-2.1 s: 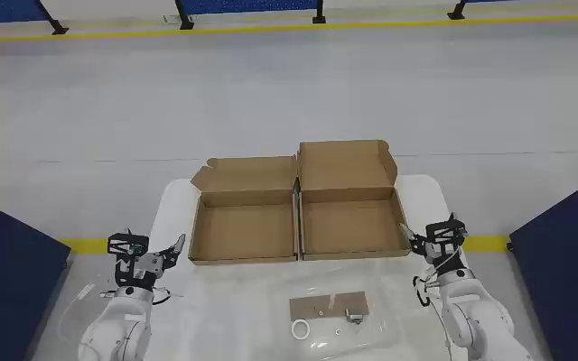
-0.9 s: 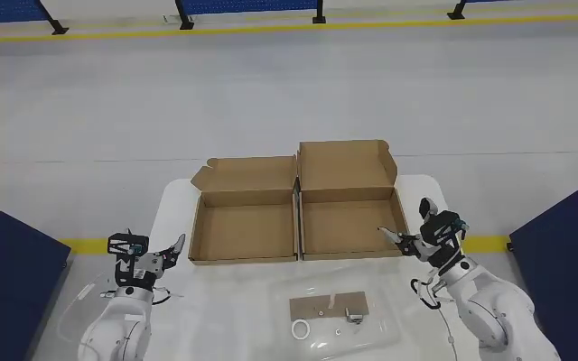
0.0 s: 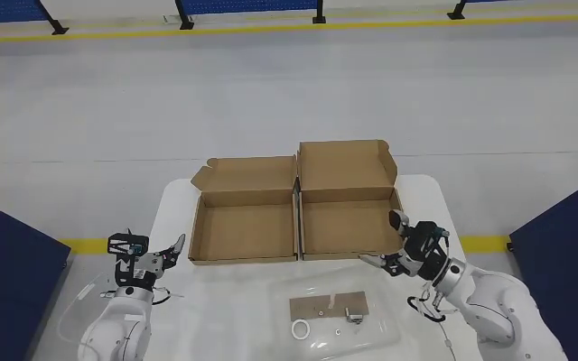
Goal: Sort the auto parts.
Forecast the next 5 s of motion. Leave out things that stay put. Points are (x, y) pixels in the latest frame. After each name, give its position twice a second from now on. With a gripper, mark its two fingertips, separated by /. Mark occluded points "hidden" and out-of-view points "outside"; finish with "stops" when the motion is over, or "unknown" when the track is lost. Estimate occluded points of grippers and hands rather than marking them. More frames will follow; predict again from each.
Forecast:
robot's right gripper: (359, 258)/(391, 212) (351, 294)/(366, 234) (342, 313)/(350, 251) (344, 321)/(349, 258) (345, 329)/(344, 267) (347, 327)/(344, 265) (354, 332)/(343, 271) (361, 333)/(349, 274) (367, 340)/(350, 281) (366, 346)/(349, 289) (368, 348)/(349, 292)

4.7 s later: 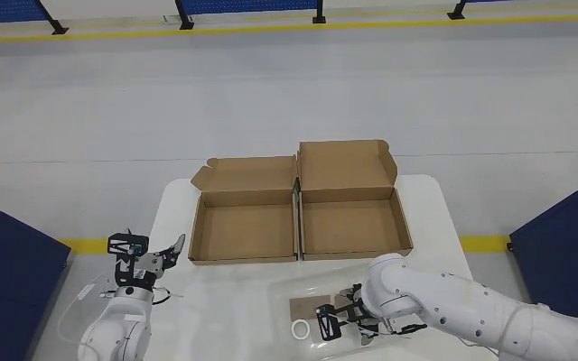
silver metal crank part: (354, 317) (354, 317) (354, 317) (354, 317) (354, 317) (353, 315) (349, 307) (354, 299) (355, 292) (351, 287) (351, 278)
robot's right gripper: (366, 346)/(349, 289) (368, 348)/(349, 292) (363, 343)/(350, 300) (360, 332)/(354, 311) (360, 329)/(355, 316) (357, 321)/(355, 316) (355, 314)/(354, 309) (358, 301)/(357, 296) (362, 306)/(361, 302) (357, 294)/(355, 291) (350, 295)/(348, 292)

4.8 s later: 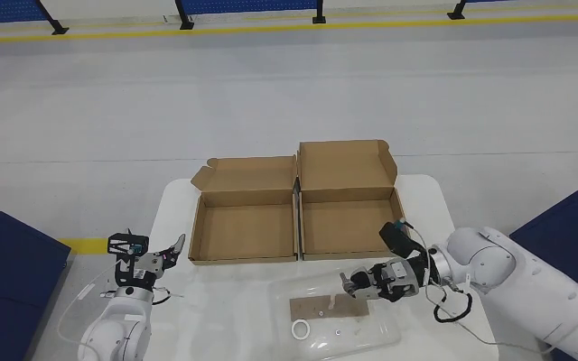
silver metal crank part: (349, 283) (354, 269) (360, 255) (378, 258) (396, 245) (429, 209) (421, 197) (417, 204) (476, 189) (438, 193) (446, 194)
robot's right gripper: (352, 293)/(351, 290) (350, 284)/(347, 280) (367, 264)/(362, 261) (384, 268)/(376, 265) (416, 253)/(404, 251) (450, 214)/(437, 214) (448, 203)/(436, 203) (439, 211)/(427, 212) (492, 195)/(479, 196) (456, 200)/(443, 201) (417, 218)/(406, 218)

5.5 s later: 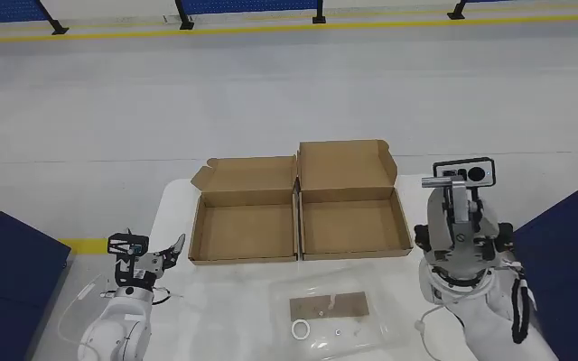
silver metal crank part: (454, 196) (467, 193) (437, 220) (409, 247) (395, 260) (381, 274) (380, 258) (381, 233) (378, 229) hidden hidden
robot's right gripper: (472, 205)/(458, 206) (486, 203)/(472, 204) (451, 221)/(439, 222) (430, 271)/(421, 271) (380, 284)/(377, 283) (380, 286)/(379, 285) (388, 250)/(390, 249) (378, 233)/(380, 231) (379, 234)/(382, 233) (371, 222)/(375, 222) (373, 218)/(377, 217)

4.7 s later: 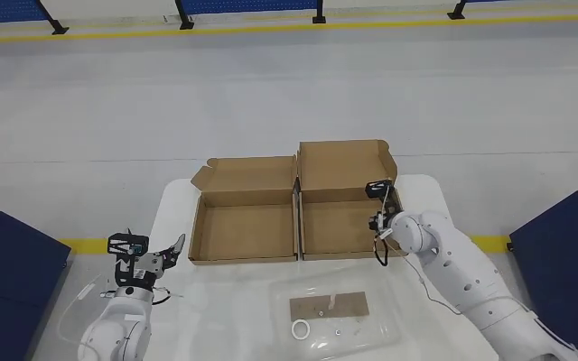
robot's right gripper: (372, 221)/(375, 221) (374, 219)/(377, 218) (375, 215)/(378, 215) (376, 215)/(379, 215) (377, 219)/(381, 219) (379, 224)/(382, 224) (364, 219)/(401, 216) (357, 212)/(402, 209) (343, 225)/(380, 200) (340, 231)/(371, 198) (334, 257)/(356, 214)

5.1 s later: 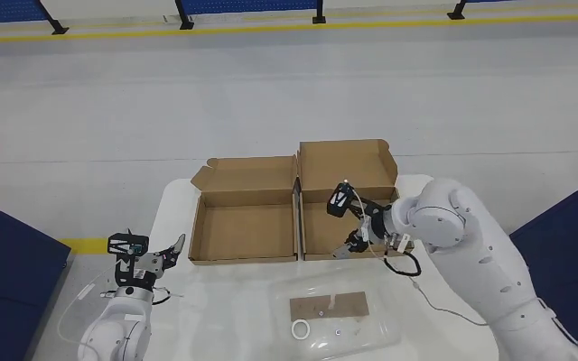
robot's right gripper: (334, 257)/(356, 214) (324, 300)/(331, 243) (330, 313)/(332, 254) (337, 342)/(328, 279) (335, 348)/(326, 284) (329, 357)/(323, 296) (327, 353)/(324, 295) (326, 353)/(324, 295) (326, 350)/(327, 297) (325, 340)/(326, 304) (325, 330)/(326, 309)

